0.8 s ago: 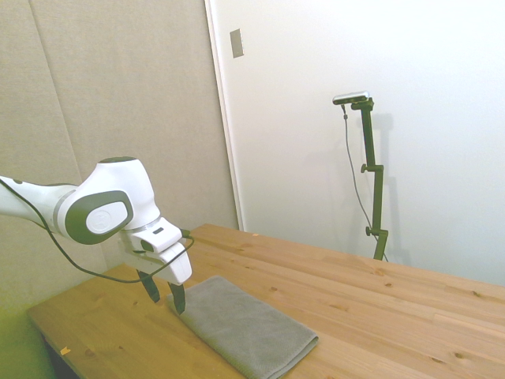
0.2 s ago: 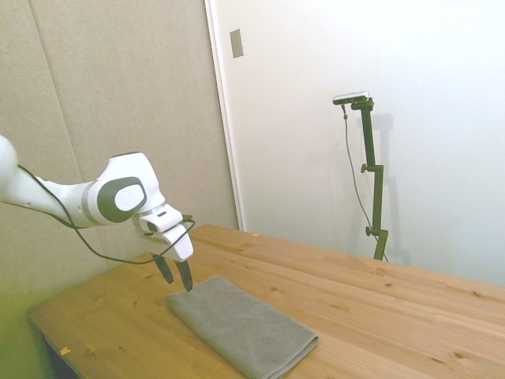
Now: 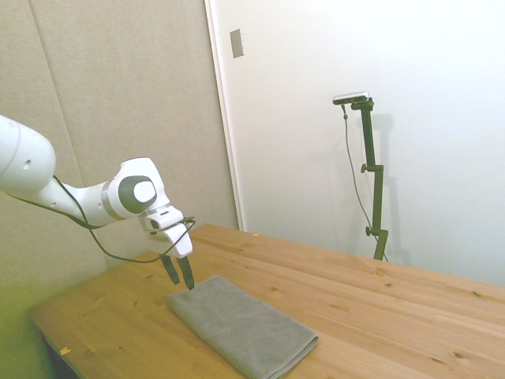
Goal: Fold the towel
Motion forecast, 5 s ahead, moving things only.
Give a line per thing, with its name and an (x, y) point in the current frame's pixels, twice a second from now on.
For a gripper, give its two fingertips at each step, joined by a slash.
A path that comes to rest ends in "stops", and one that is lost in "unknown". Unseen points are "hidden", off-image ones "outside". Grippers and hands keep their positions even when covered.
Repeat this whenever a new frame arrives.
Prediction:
gray towel: (241, 326) (241, 326) (241, 326) (241, 326) (241, 326) (241, 326) (238, 323) (234, 318) (241, 314) (255, 322) (264, 334)
gripper: (191, 286)/(178, 281) (181, 283)/(172, 285) (183, 283)/(175, 288) (191, 287)/(183, 293) (192, 290)/(185, 295) (191, 294)/(185, 298) (180, 290)/(179, 290) (188, 268)/(188, 268) (212, 267)/(212, 267) (235, 277)/(235, 277) (270, 297)/(270, 297)

